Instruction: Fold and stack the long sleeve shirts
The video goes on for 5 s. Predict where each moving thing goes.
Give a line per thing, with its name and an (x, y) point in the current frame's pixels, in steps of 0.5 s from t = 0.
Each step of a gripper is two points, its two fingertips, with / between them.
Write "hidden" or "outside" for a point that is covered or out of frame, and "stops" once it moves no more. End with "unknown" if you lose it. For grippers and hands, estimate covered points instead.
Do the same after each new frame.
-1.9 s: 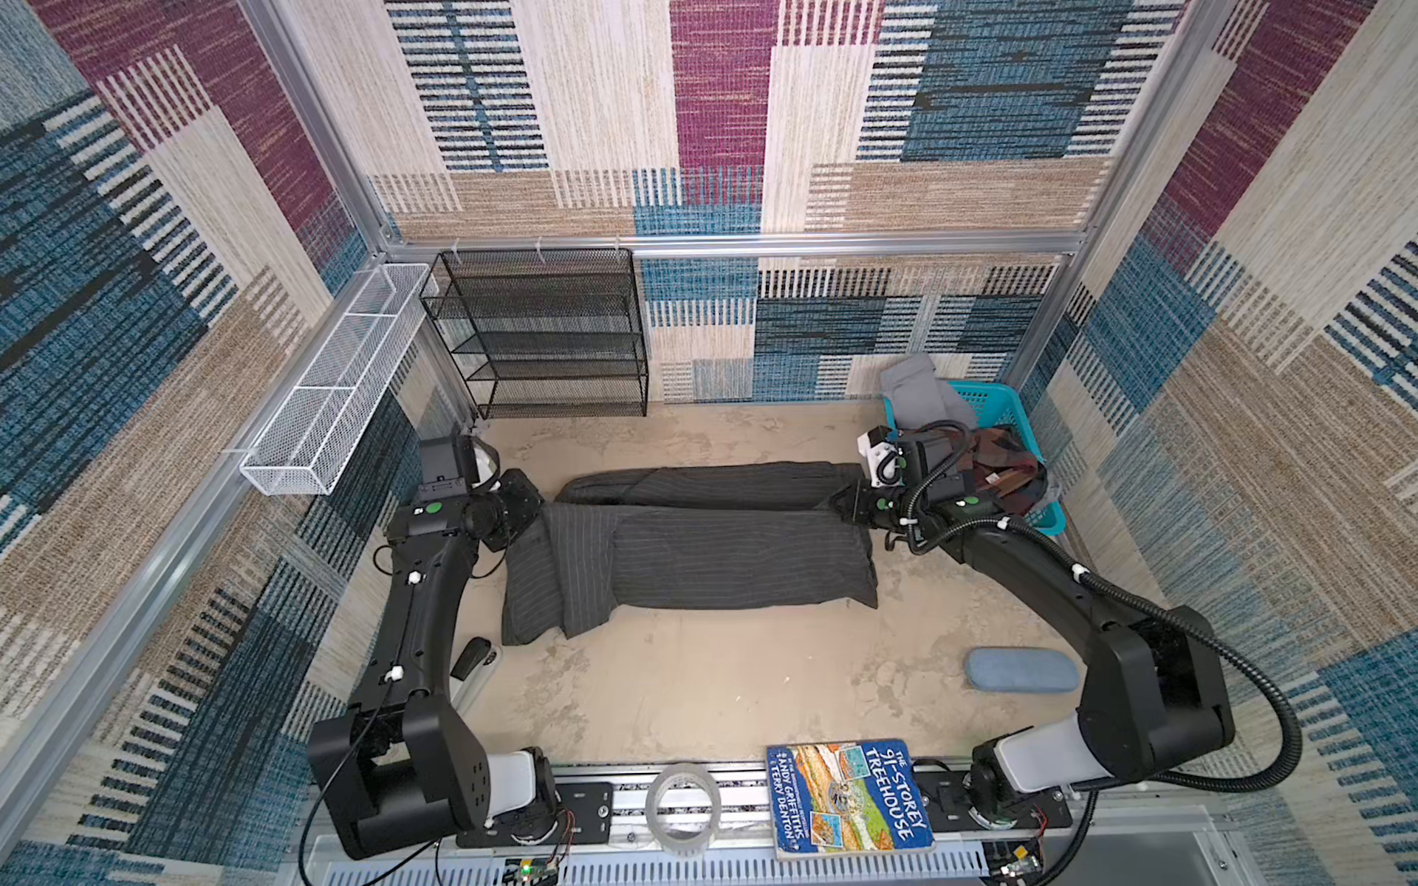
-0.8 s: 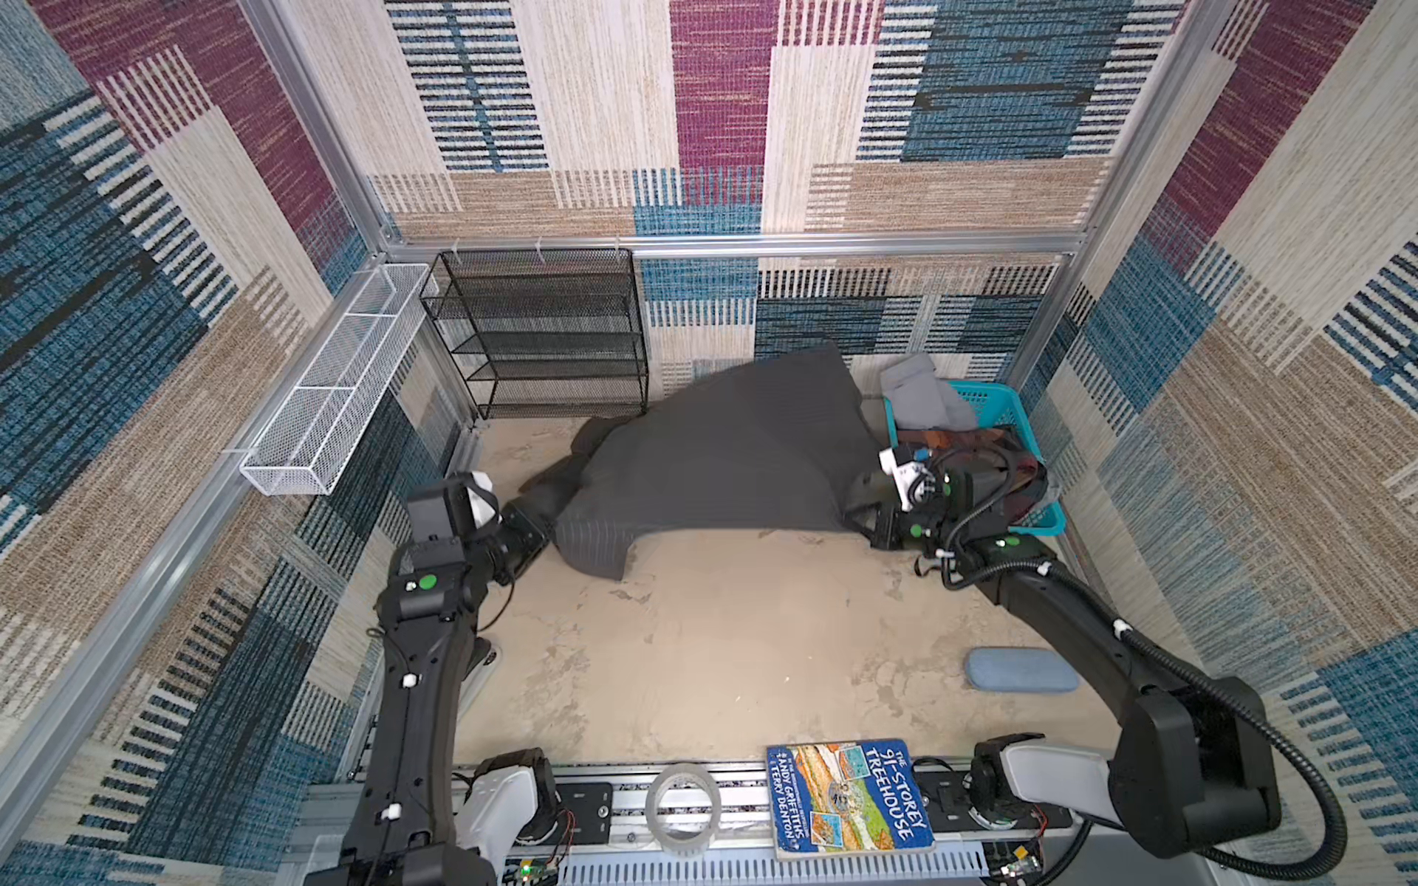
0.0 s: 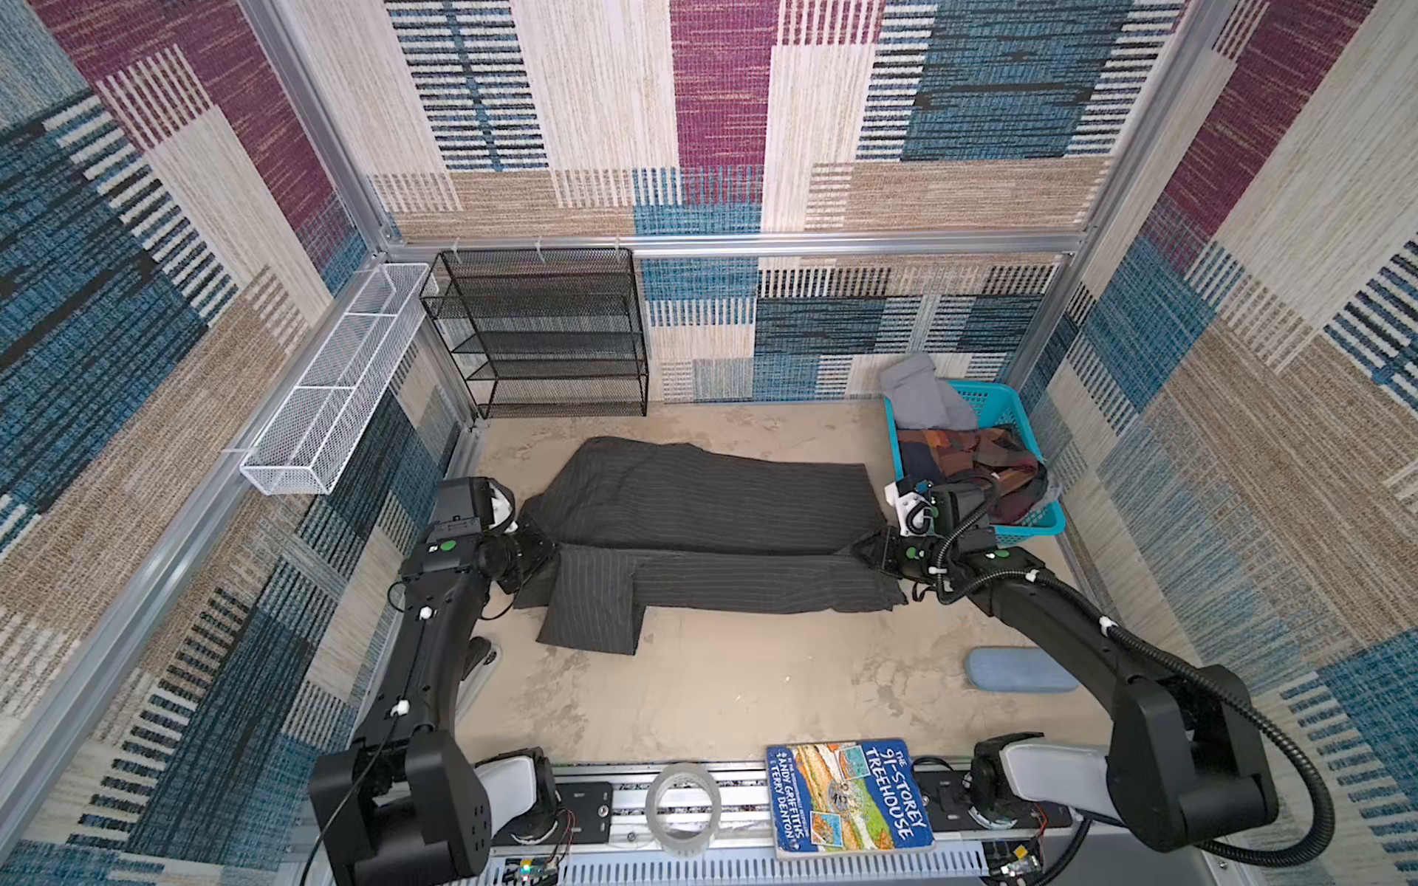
robot's left gripper: (557, 545)/(557, 545) (570, 532)/(572, 530) (544, 505)/(566, 489) (559, 564)/(568, 556) (546, 547)/(555, 539) (535, 522)/(550, 508) (560, 574)/(567, 567) (569, 579)/(574, 573) stops
robot's right gripper: (855, 549)/(855, 549) (856, 538)/(869, 543) (824, 518)/(843, 522) (806, 552)/(822, 555) (834, 543)/(846, 546) (821, 500)/(840, 501) (690, 594)/(712, 584) (628, 632)/(653, 620) (615, 639)/(635, 629) (619, 639)/(642, 623) (640, 621)/(640, 621)

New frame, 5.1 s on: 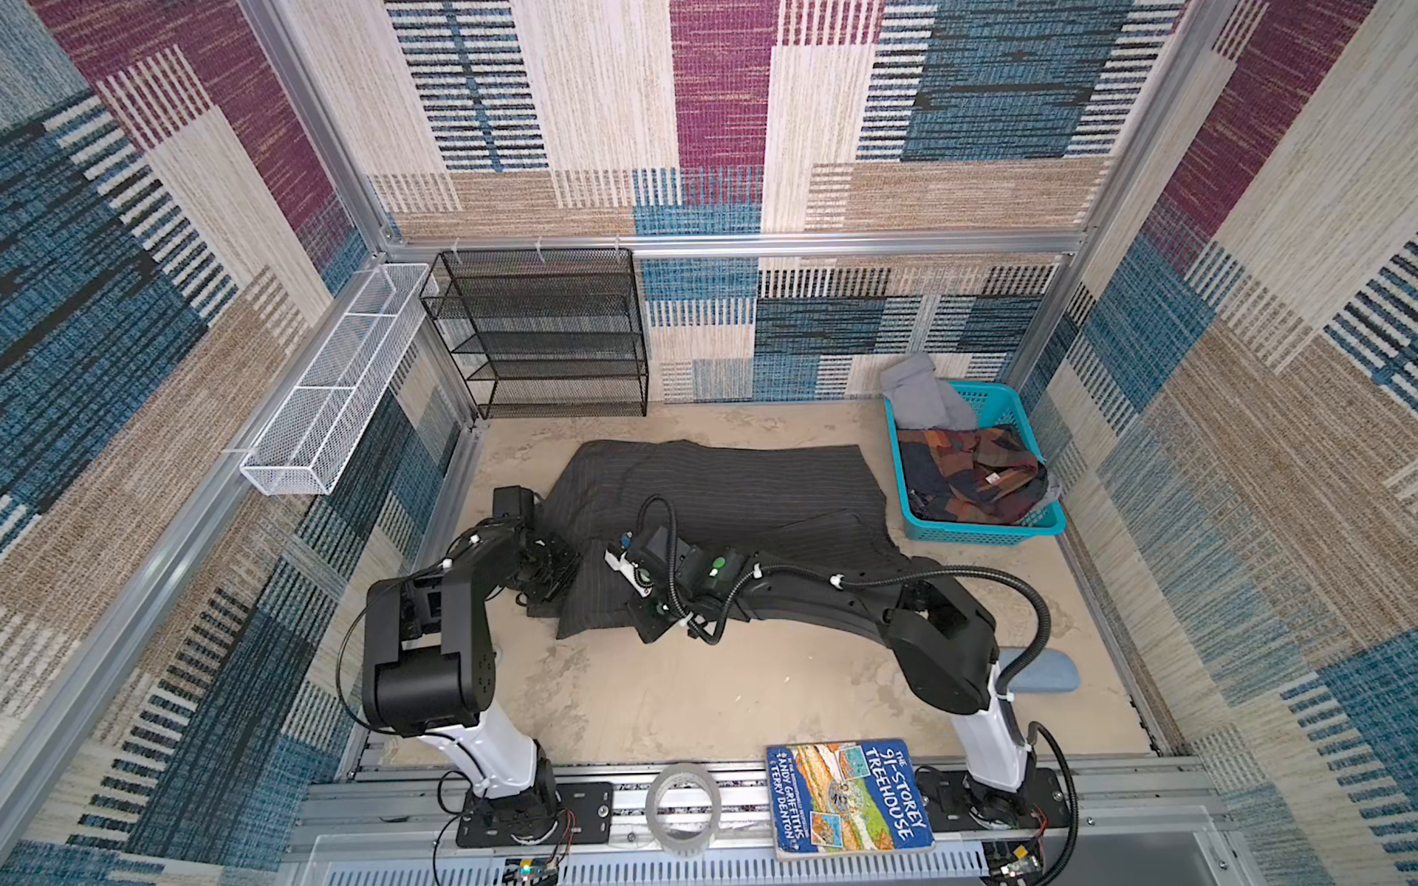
robot's right gripper: (632, 616)/(632, 616) (628, 591)/(628, 591) (634, 548)/(634, 548) (661, 549)/(673, 545) (672, 602)/(695, 594) (649, 631)/(667, 628) (640, 630)/(657, 627) (643, 621)/(660, 617) (639, 619)/(645, 617) (634, 607)/(634, 606) (641, 589)/(642, 589)

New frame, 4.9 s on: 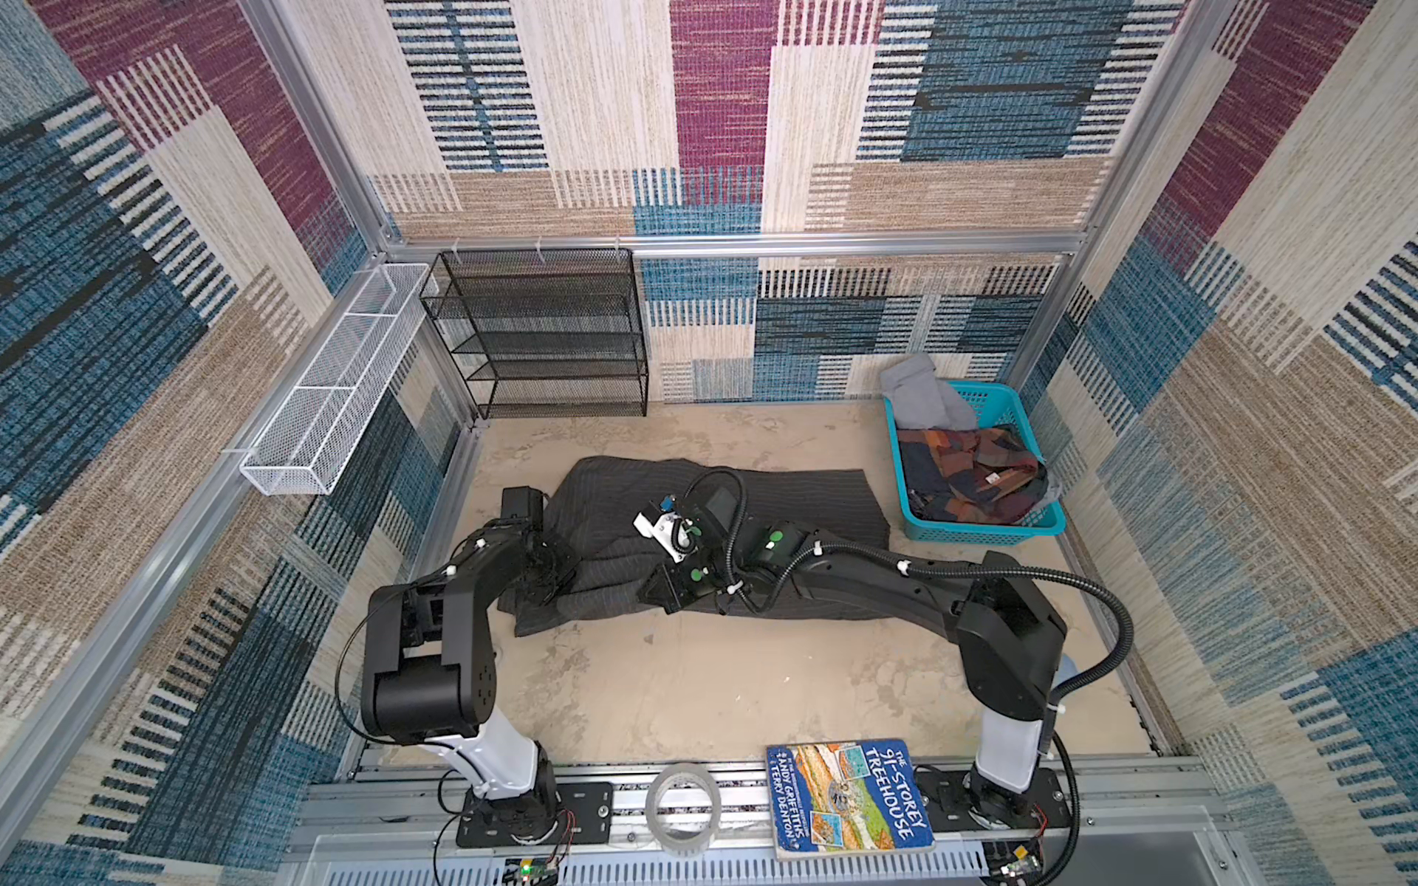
robot's left gripper: (569, 580)/(571, 577) (567, 580)/(570, 577) (568, 579)/(571, 577) (569, 570)/(571, 567) (571, 568)/(573, 565) (573, 566)/(576, 564) (574, 564)/(576, 562) (574, 563)/(576, 561) (575, 561)/(577, 559) (576, 559)/(578, 557) (564, 541)/(568, 537)
robot's right gripper: (639, 596)/(639, 596) (663, 552)/(663, 552) (717, 511)/(726, 510) (724, 576)/(746, 573) (699, 631)/(720, 629) (704, 646)/(725, 645) (707, 632)/(710, 632) (798, 586)/(799, 586) (872, 568)/(873, 568) (884, 564)/(895, 563) (839, 523)/(862, 522)

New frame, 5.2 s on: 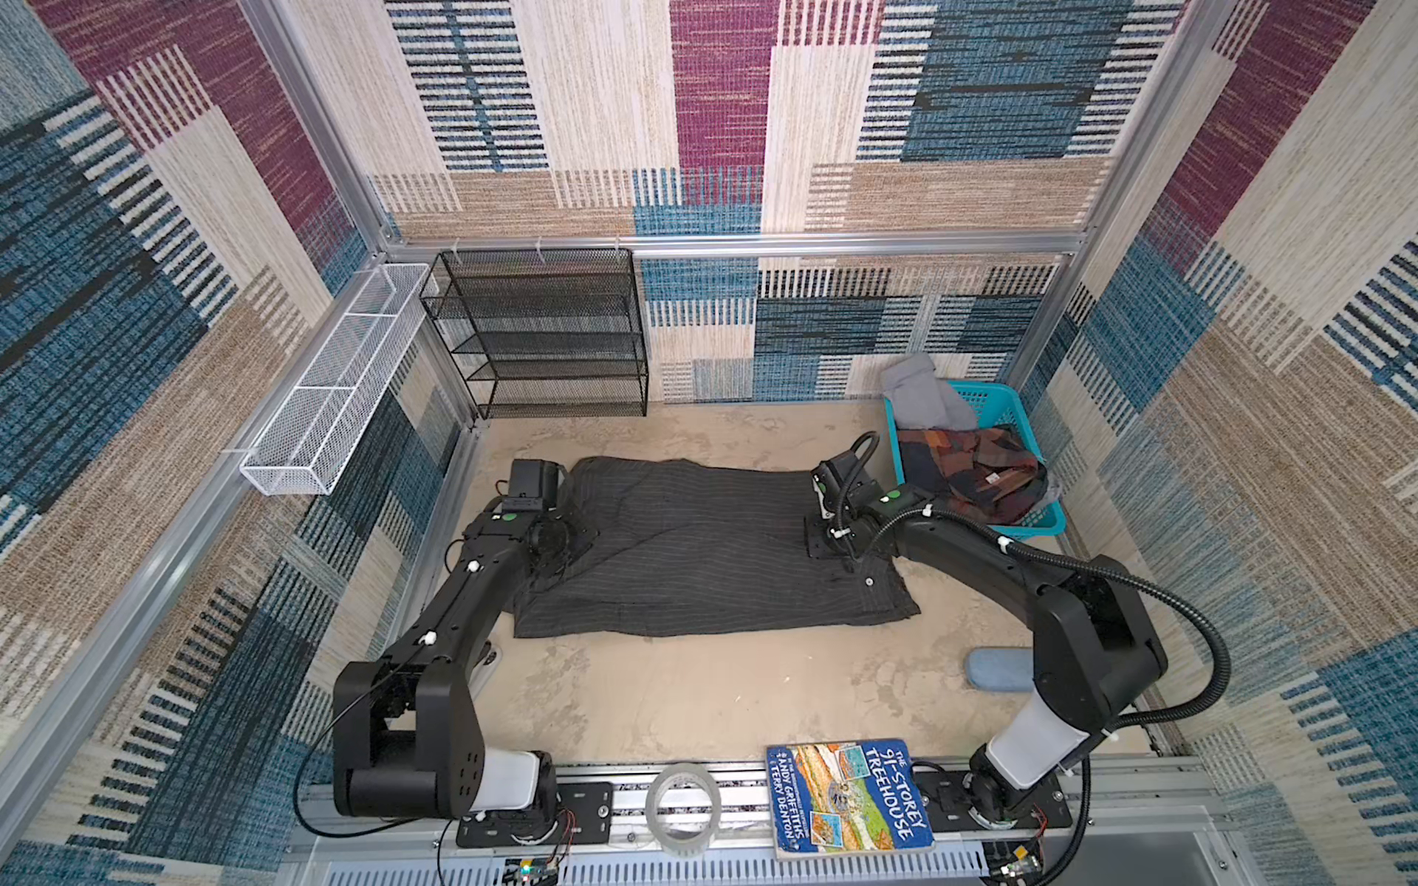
robot's left gripper: (585, 543)/(589, 539) (610, 586)/(613, 585) (577, 586)/(580, 583) (559, 502)/(574, 487) (554, 468)/(578, 453) (560, 459)/(582, 448) (571, 473)/(587, 462) (580, 472)/(581, 471) (572, 477)/(573, 476) (571, 476)/(572, 476) (570, 460)/(571, 460)
robot's right gripper: (808, 543)/(825, 542) (817, 571)/(832, 572) (824, 556)/(841, 559) (816, 457)/(837, 459) (826, 453)/(847, 454) (829, 457)/(849, 458) (830, 461)/(849, 462) (834, 460)/(855, 462) (830, 478)/(852, 481) (829, 468)/(843, 471) (834, 455)/(835, 455)

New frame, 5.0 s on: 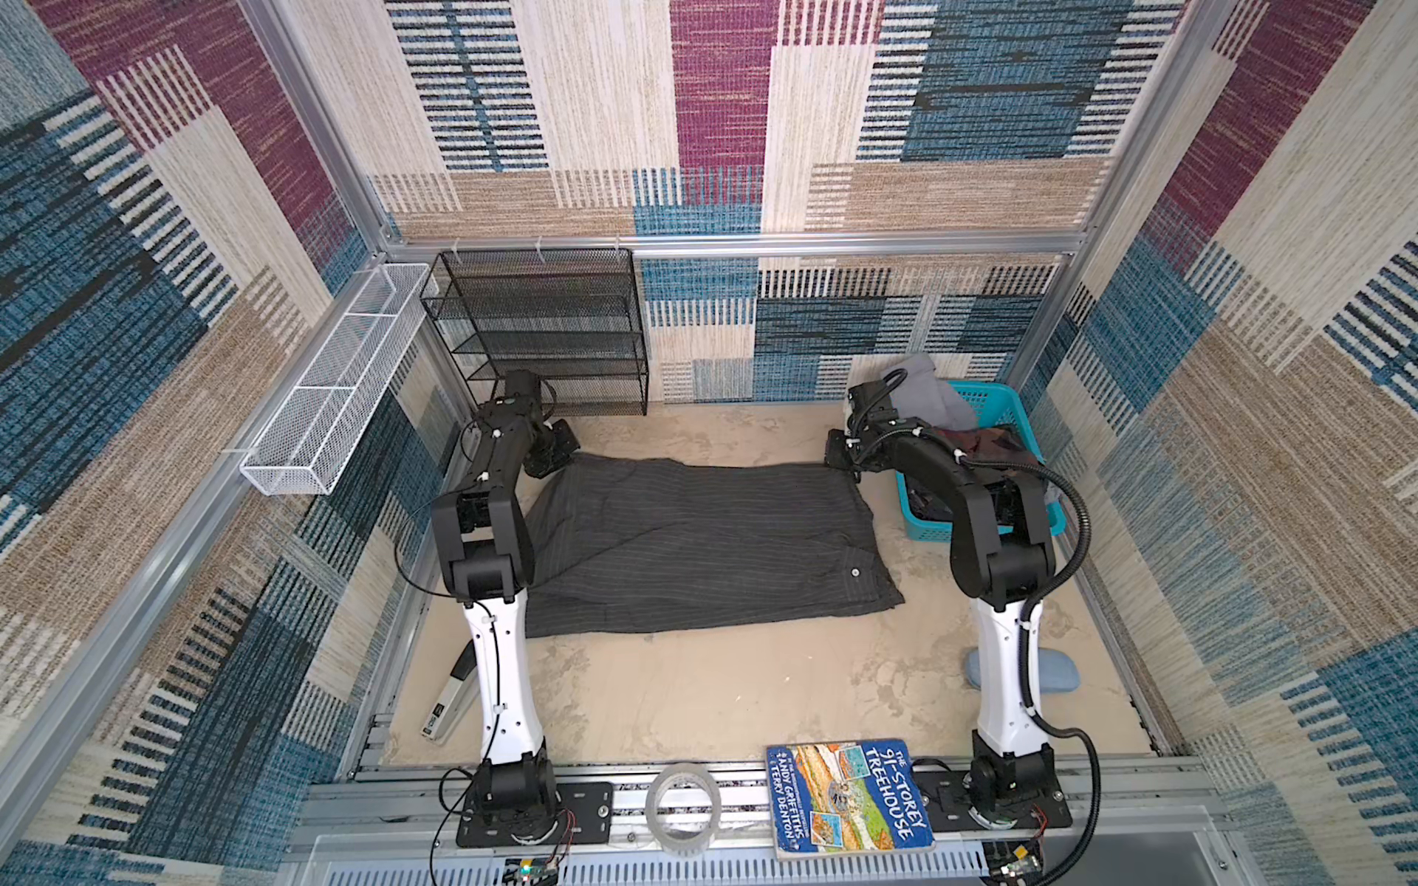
dark grey pinstriped long sleeve shirt: (689, 547) (689, 545) (690, 560) stops
robot's left gripper: (570, 460)/(571, 460) (564, 473)/(564, 472) (554, 519)/(555, 519) (541, 546)/(542, 546) (530, 568)/(540, 555) (519, 579)/(536, 557) (540, 558)/(549, 544) (564, 582)/(572, 570) (541, 565)/(559, 542) (551, 544)/(569, 523) (553, 541)/(571, 521)
robot's right gripper: (834, 455)/(835, 455) (849, 473)/(849, 473) (864, 517)/(864, 517) (868, 531)/(869, 532) (868, 555)/(881, 558) (855, 519)/(869, 523) (772, 551)/(782, 551) (797, 587)/(806, 588) (801, 546)/(814, 548) (794, 462)/(811, 465) (777, 446)/(794, 448)

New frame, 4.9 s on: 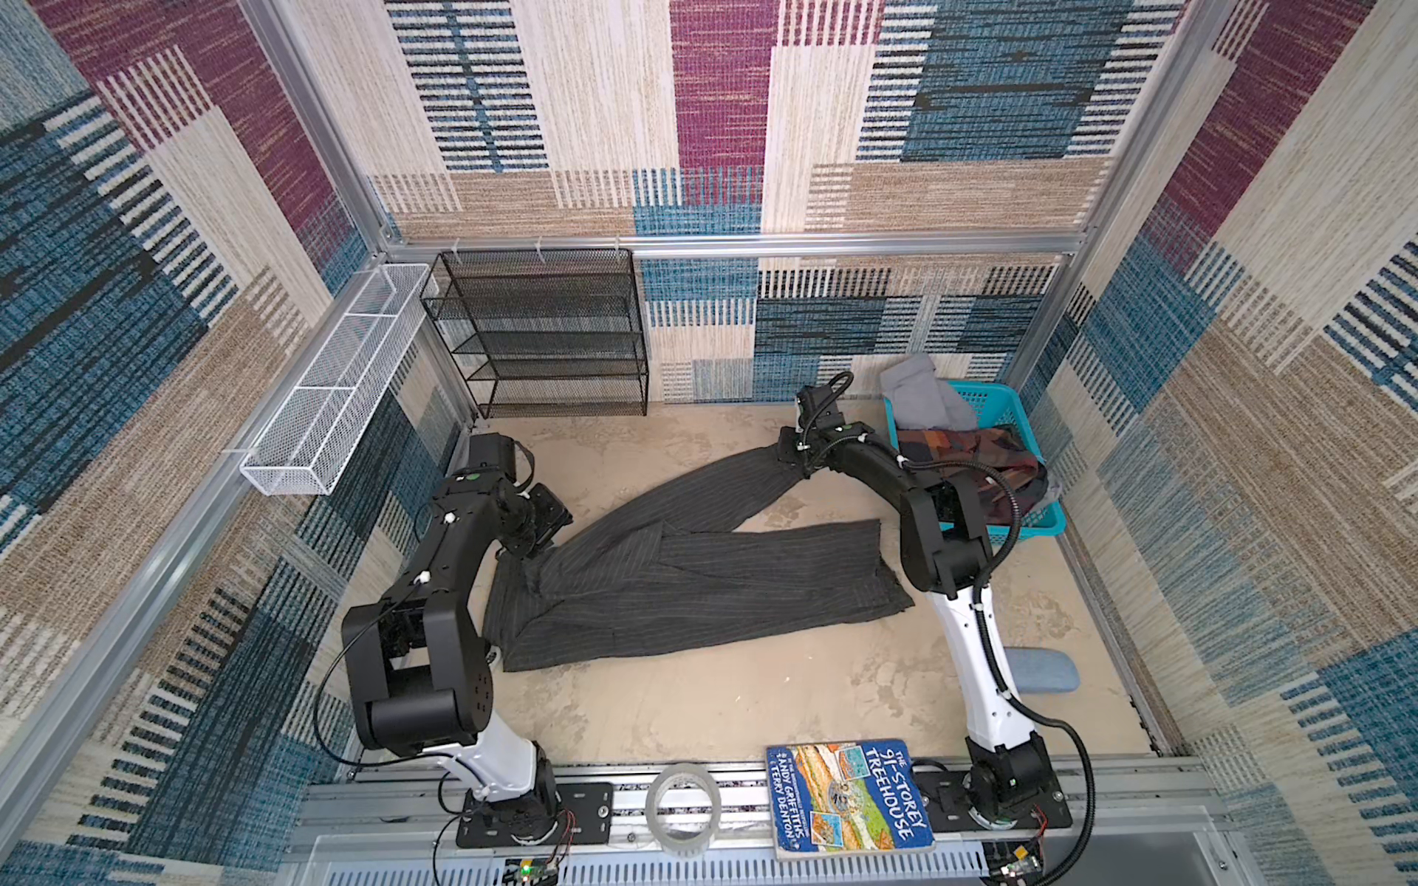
robot's left gripper: (552, 540)/(571, 520) (554, 543)/(572, 524) (554, 542)/(572, 522) (554, 540)/(571, 522) (556, 537)/(574, 518) (576, 552)/(592, 533) (575, 558)/(591, 538) (570, 561)/(586, 540) (572, 562)/(588, 541) (585, 571)/(595, 559) (588, 575)/(597, 564)
robot's right gripper: (778, 445)/(795, 448) (781, 446)/(782, 446) (759, 443)/(788, 444) (767, 454)/(787, 453) (771, 446)/(771, 446) (757, 423)/(758, 423) (775, 479)/(775, 479) (811, 542)/(819, 536) (815, 563)/(828, 564) (802, 609)/(818, 613) (795, 603)/(811, 607)

